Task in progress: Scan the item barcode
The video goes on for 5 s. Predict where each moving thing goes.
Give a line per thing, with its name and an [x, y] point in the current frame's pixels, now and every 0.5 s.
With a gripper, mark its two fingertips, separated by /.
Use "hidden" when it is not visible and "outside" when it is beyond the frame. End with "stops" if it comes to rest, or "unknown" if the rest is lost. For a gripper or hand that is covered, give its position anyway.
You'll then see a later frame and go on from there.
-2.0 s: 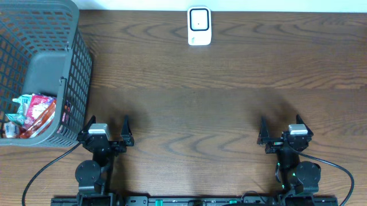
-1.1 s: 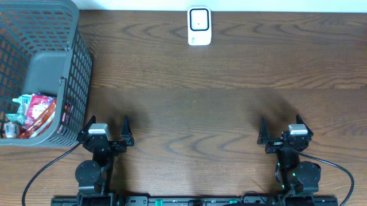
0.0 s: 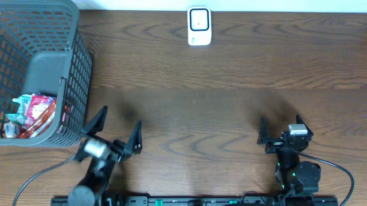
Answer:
red candy bar: [40, 121] [40, 121] [40, 121] [40, 121] [40, 121] [40, 121] [40, 121] hidden hidden [26, 84] [37, 96]
pink and purple packet: [47, 113] [47, 113] [47, 113] [47, 113] [47, 113] [47, 113] [47, 113] [49, 114] [40, 99] [22, 72] [38, 93]
left gripper: [106, 106]/[140, 120] [83, 104]/[132, 124] [49, 11]/[91, 17] [0, 26]/[16, 41] [18, 54]/[36, 66] [32, 79]/[49, 84] [34, 99]/[47, 103] [36, 107]/[50, 110] [29, 98]/[42, 102] [14, 74]/[26, 80] [26, 88]/[37, 94]

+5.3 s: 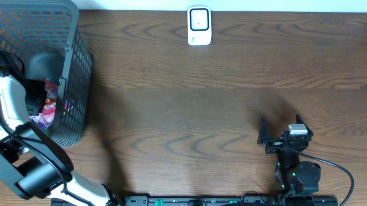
red candy bar: [43, 103] [40, 97] [31, 92] [24, 88] [21, 84] [14, 75] [95, 55] [168, 53] [197, 78] [202, 84] [202, 84]
pink and purple packet: [48, 106] [48, 104] [50, 112] stops
left gripper: [33, 96]/[44, 102] [31, 90]/[38, 98] [23, 87]/[29, 95] [17, 83]/[23, 91] [14, 79]/[20, 87] [7, 69]/[12, 78] [90, 50]/[94, 61] [166, 44]/[168, 56] [195, 56]/[195, 68] [175, 43]/[172, 62] [77, 38]/[85, 55]

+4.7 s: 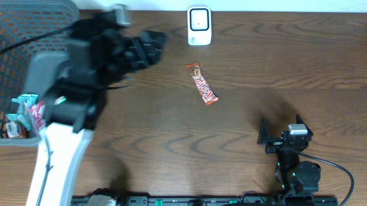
left gripper: [163, 35]/[158, 58] [20, 39]/[36, 53] [0, 63]/[13, 69] [21, 89]/[35, 94] [39, 93]/[55, 94] [40, 102]/[55, 102] [40, 108]/[57, 109] [39, 103]/[55, 104] [3, 60]/[18, 70] [38, 74]/[52, 79] [48, 103]/[62, 106]

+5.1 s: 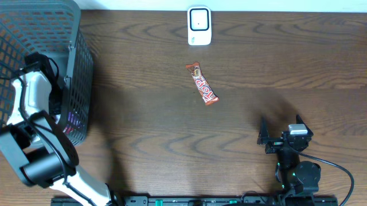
pink and purple packet: [57, 117] [57, 117] [48, 104] [22, 64] [67, 32] [138, 44] [170, 74] [178, 83] stops
left gripper: [49, 108]/[63, 110] [50, 109]/[63, 112] [44, 95]/[55, 100] [20, 55]/[35, 66] [62, 27]/[78, 42] [139, 38]/[144, 56] [179, 59]/[179, 79] [163, 45]/[164, 70] [90, 36]/[103, 58] [18, 36]/[40, 52] [9, 49]/[27, 61]

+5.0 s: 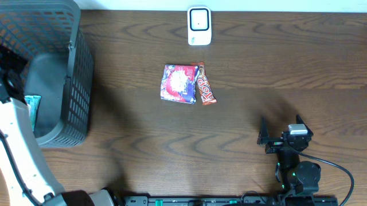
small orange and white pack: hidden hidden hidden hidden hidden hidden hidden [11, 71] [73, 55] [146, 57] [198, 73]
left gripper: [9, 50]/[26, 62] [22, 62]/[37, 74] [32, 89]/[47, 94] [22, 113]/[37, 115] [18, 123]/[35, 124] [17, 126]/[32, 127] [12, 101]/[26, 105] [5, 71]/[19, 78] [67, 54]/[78, 65] [142, 53]/[146, 67] [189, 57]/[190, 72]

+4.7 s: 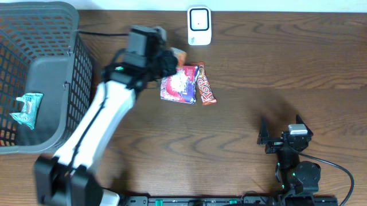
small orange and white pack: [175, 57] [213, 83] [227, 94] stops
teal packet: [28, 110] [28, 110] [28, 110] [28, 110] [28, 110] [28, 110] [28, 110] [28, 110] [30, 108] [26, 79] [29, 35]
left gripper: [172, 53]/[173, 68] [200, 60]/[202, 76] [189, 41]/[188, 62] [95, 27]/[103, 51] [32, 48]/[51, 66] [31, 66]/[46, 81] [33, 76]/[48, 91] [33, 94]/[49, 105] [31, 101]/[45, 109] [23, 77]/[38, 85] [25, 36]/[41, 47]

